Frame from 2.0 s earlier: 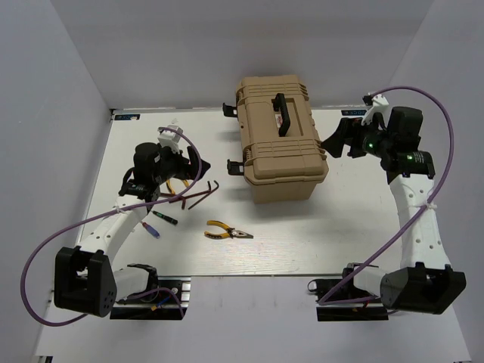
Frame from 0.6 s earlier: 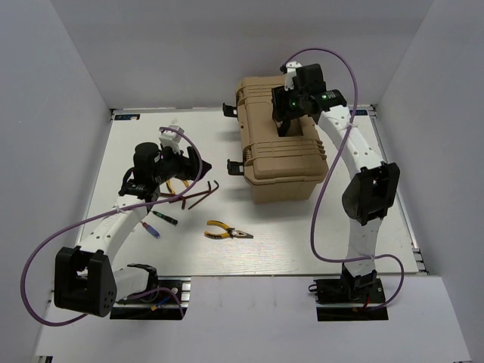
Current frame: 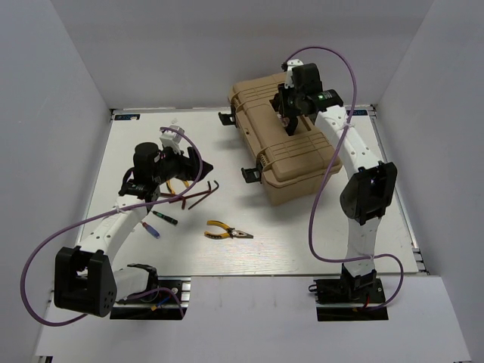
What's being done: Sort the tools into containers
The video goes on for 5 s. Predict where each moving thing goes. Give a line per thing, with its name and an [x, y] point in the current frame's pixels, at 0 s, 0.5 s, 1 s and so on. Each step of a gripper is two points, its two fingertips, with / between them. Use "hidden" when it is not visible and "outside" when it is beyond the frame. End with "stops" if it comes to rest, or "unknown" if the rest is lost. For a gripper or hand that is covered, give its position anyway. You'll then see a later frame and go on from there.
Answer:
tan toolbox: [285, 139] [283, 139] [283, 138] [290, 131] [291, 129] [292, 129] [296, 131] [297, 134] [292, 136] stops
robot's left gripper: [196, 162]/[212, 166] [201, 161]/[215, 165] [206, 161]/[219, 165] [222, 146]/[233, 150] [248, 137]/[263, 143] [249, 144]/[260, 149] [246, 146]/[255, 149] [237, 152]/[247, 154] [229, 156]/[237, 157] stops
robot's right gripper: [280, 112]/[285, 111] [279, 112]/[284, 112] [286, 106]/[291, 106] [311, 96]/[315, 98] [314, 94]/[317, 98] [325, 91]/[326, 95] [345, 96]/[345, 100] [350, 105]/[349, 109] [367, 93]/[368, 105] [368, 107]/[368, 107] [374, 107]/[374, 107]

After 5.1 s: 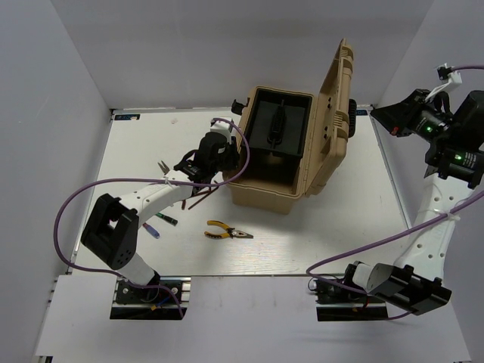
robot's left gripper: [230, 156]/[238, 157] [232, 157]/[240, 157] [241, 153]/[249, 153] [240, 155]/[248, 154] [238, 161]/[246, 159] [236, 162]/[252, 160] [233, 158]/[253, 157] [219, 158]/[220, 158] [191, 181]/[213, 181] [191, 189]/[211, 191] [198, 186]/[206, 189]
robot's right gripper: [373, 110]/[373, 110] [372, 112]/[372, 112] [372, 113]/[372, 113] [371, 115]/[371, 115] [371, 116]/[371, 116] [368, 119]/[373, 118] [364, 122]/[374, 120] [356, 122]/[357, 121] [389, 74]/[396, 75] [393, 126]/[411, 128] [372, 164]/[389, 165]

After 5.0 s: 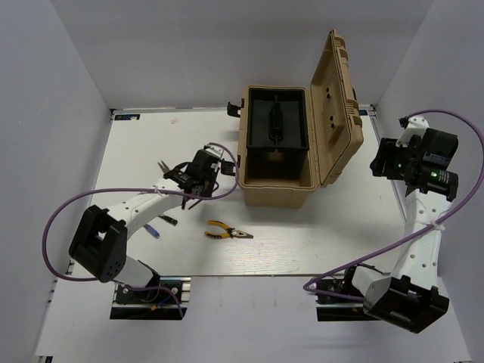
medium brown hex key: [192, 195] [192, 195] [190, 195] [191, 192] [192, 186] [198, 174] [204, 164] [208, 156] [208, 156] [207, 156] [203, 157]
robot's left gripper: [198, 186]/[206, 189] [187, 186]/[197, 189] [192, 190]/[201, 193] [197, 182]/[199, 183] [196, 175]/[197, 175] [197, 158]/[198, 158] [199, 143]/[199, 143] [199, 145]/[199, 145] [199, 164]/[209, 164] [203, 160]/[210, 161] [201, 162]/[202, 162]
robot's right gripper: [372, 164]/[389, 165] [364, 168]/[380, 169] [361, 169]/[376, 170] [362, 168]/[377, 169] [361, 169]/[376, 169] [360, 170]/[375, 171] [359, 172]/[374, 173] [358, 173]/[373, 173] stops

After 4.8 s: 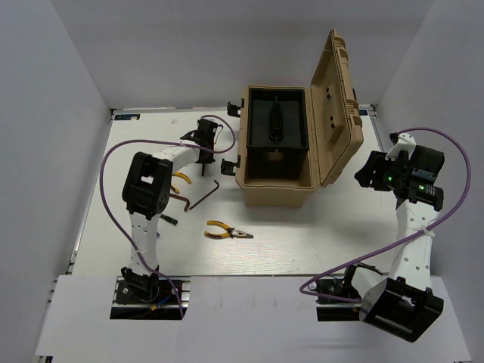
medium brown hex key: [204, 157] [201, 157] [199, 150] [199, 138] [229, 105] [255, 105] [264, 119] [265, 125] stops
robot's left gripper: [202, 161]/[205, 161] [200, 162]/[200, 162] [196, 152]/[197, 152] [199, 142]/[200, 142] [225, 104]/[226, 104] [256, 111]/[257, 111] [265, 115]/[267, 115] [263, 106]/[268, 105] [198, 151]/[216, 151] [177, 184]/[197, 179] [171, 196]/[190, 187]
robot's right gripper: [356, 175]/[370, 176] [356, 174]/[371, 176] [355, 174]/[370, 175] [355, 174]/[369, 175] [354, 175]/[369, 177] [354, 176]/[369, 177] [354, 177]/[368, 178] [358, 178]/[368, 179] [354, 192]/[354, 192] [332, 177]/[336, 168] [352, 77]/[356, 73]

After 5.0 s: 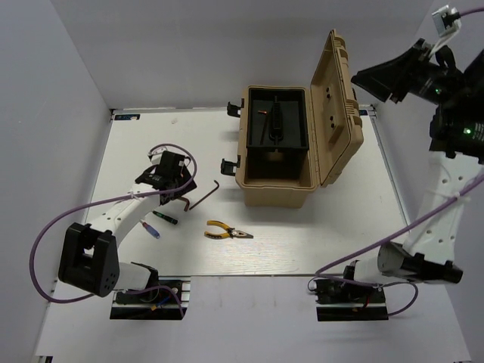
large brown hex key: [171, 197] [171, 197] [171, 197] [171, 197] [170, 197] [167, 198] [164, 161] [212, 101] [256, 89] [266, 100] [264, 114]
green and black screwdriver: [162, 216] [162, 216] [162, 216] [162, 216] [162, 216] [161, 218] [156, 222] [154, 224] hidden hidden hidden
robot's left gripper: [171, 196]/[190, 187] [170, 207]/[188, 197] [172, 207]/[188, 197] [174, 201]/[187, 193] [175, 199]/[180, 196] [174, 200]/[174, 200] [171, 178]/[171, 178] [219, 104]/[219, 104] [259, 105]/[259, 105] [267, 111]/[267, 111] [257, 117]/[268, 114]
robot's right gripper: [352, 76]/[356, 73] [284, 100]/[290, 95] [241, 158]/[250, 145] [245, 184]/[254, 170] [249, 185]/[258, 170] [249, 185]/[259, 170] [254, 179]/[260, 170] [280, 144]/[280, 144] [287, 142]/[287, 142] [288, 141]/[288, 141] [281, 149]/[288, 143]

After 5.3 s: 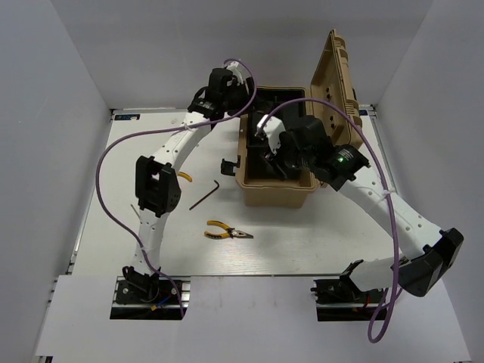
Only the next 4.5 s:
robot's left gripper: [257, 108]/[269, 105] [167, 136]/[187, 131] [114, 196]/[136, 182] [96, 213]/[116, 193] stops
robot's right gripper: [267, 168]/[274, 158] [223, 192]/[222, 183] [203, 213]/[198, 201] [203, 213]/[197, 203] [203, 209]/[196, 199] [208, 210]/[200, 203] [205, 207]/[201, 202] [197, 200]/[197, 200] [201, 193]/[201, 193] [214, 203]/[214, 203]

